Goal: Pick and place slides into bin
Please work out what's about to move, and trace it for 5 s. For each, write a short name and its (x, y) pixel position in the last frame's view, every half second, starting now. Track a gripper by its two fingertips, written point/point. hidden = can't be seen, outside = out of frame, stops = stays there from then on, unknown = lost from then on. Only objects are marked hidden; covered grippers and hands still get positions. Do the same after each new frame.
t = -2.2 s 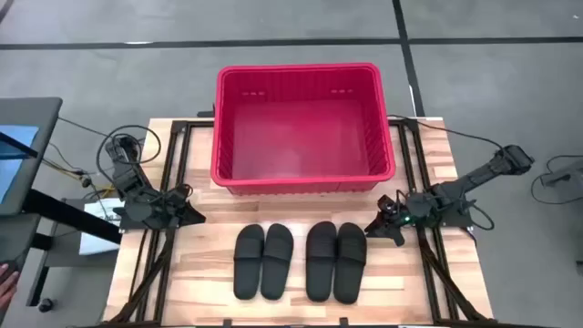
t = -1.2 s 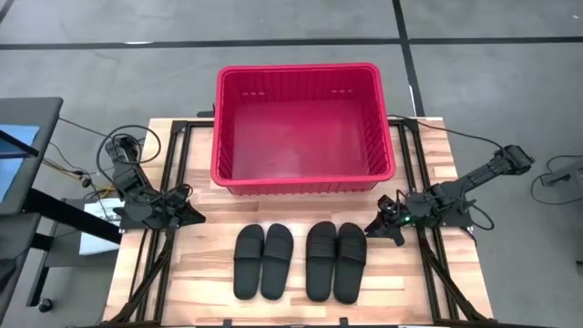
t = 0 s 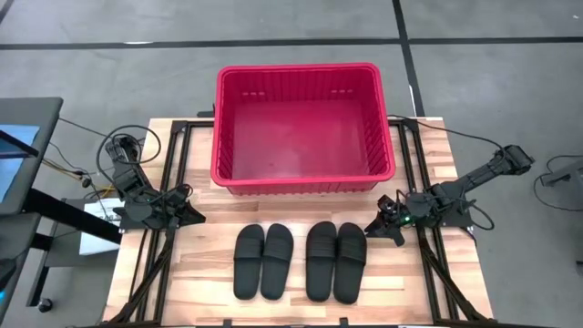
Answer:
robot's left gripper: (206, 219)/(206, 221) (206, 219)/(206, 221) (206, 218)/(206, 220) (208, 213)/(208, 215) (198, 207)/(196, 208) (199, 251)/(197, 252) (212, 288)/(210, 291) (222, 309)/(219, 311) (226, 293)/(221, 301) (237, 292)/(234, 303) (246, 299)/(243, 310)

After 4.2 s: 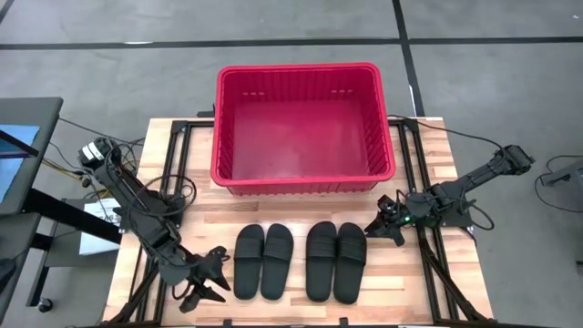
black slide sandal: (248, 261) (248, 261) (249, 261) (248, 261) (248, 261) (247, 261) (242, 268) (234, 288) (243, 292) (262, 267) (273, 222)
robot's left gripper: (231, 291)/(227, 301) (242, 291)/(239, 302) (241, 295)/(239, 306) (244, 287)/(243, 297) (245, 286)/(244, 296) (249, 288)/(249, 289) (238, 298)/(238, 298) (229, 321)/(228, 321) outside (248, 311)/(248, 311) (267, 258)/(267, 259)

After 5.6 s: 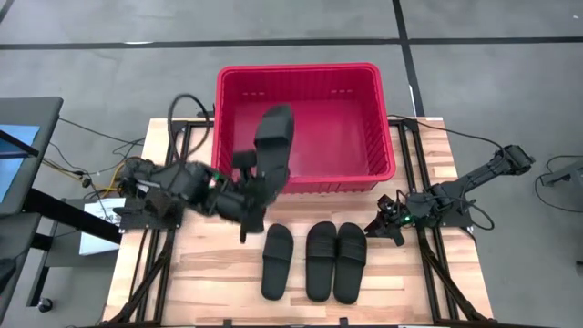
black slide sandal: (272, 153) (278, 143) (275, 131) (266, 117) (261, 115) (259, 122) (258, 126) (258, 130) (257, 138) stops
robot's left gripper: (271, 187)/(271, 187) (271, 175)/(271, 175) (270, 153)/(270, 153) (260, 134)/(260, 134) (257, 139)/(257, 139) (252, 145)/(252, 145) (253, 147)/(253, 147) (254, 147)/(254, 150) stops

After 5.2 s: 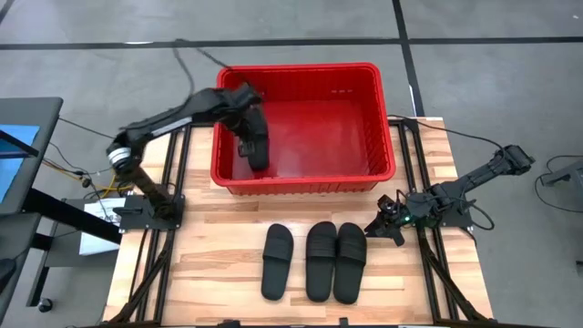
robot's left gripper: (256, 133)/(257, 141) (249, 130)/(250, 140) (244, 175)/(242, 187) (256, 217)/(254, 229) (267, 243)/(265, 255) (272, 255)/(270, 266) (276, 263)/(275, 275) (277, 275)/(275, 286) (273, 289)/(271, 299) (272, 291)/(269, 301) (270, 293)/(268, 303)

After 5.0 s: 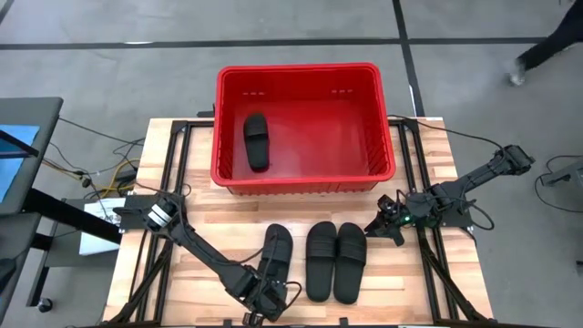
black slide sandal: (276, 261) (276, 261) (276, 261) (276, 261) (275, 263) (273, 265) (265, 268) (262, 269) (265, 267) (268, 259) (269, 212)
robot's left gripper: (270, 293)/(268, 303) (271, 289)/(269, 299) (272, 287)/(271, 293) (272, 291)/(272, 292) (269, 295)/(269, 295) (267, 298)/(267, 298) (258, 301)/(258, 301) (257, 296)/(257, 296) (259, 297)/(259, 297) (265, 287)/(265, 287) (265, 262)/(265, 262)

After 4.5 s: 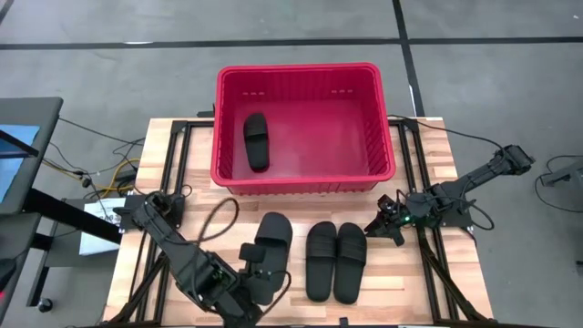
black slide sandal: (268, 259) (269, 212) (270, 165) (273, 124) (279, 108) (279, 112) (278, 122) (277, 128) (277, 130) (275, 132) (275, 135)
robot's left gripper: (265, 287)/(265, 287) (265, 262)/(265, 262) (262, 200)/(262, 200) (272, 154)/(272, 154) (276, 128)/(276, 128) (280, 133)/(280, 133) (278, 141)/(278, 141) (275, 144)/(275, 144) (273, 149)/(273, 149) (273, 150)/(273, 151) (273, 155)/(273, 155)

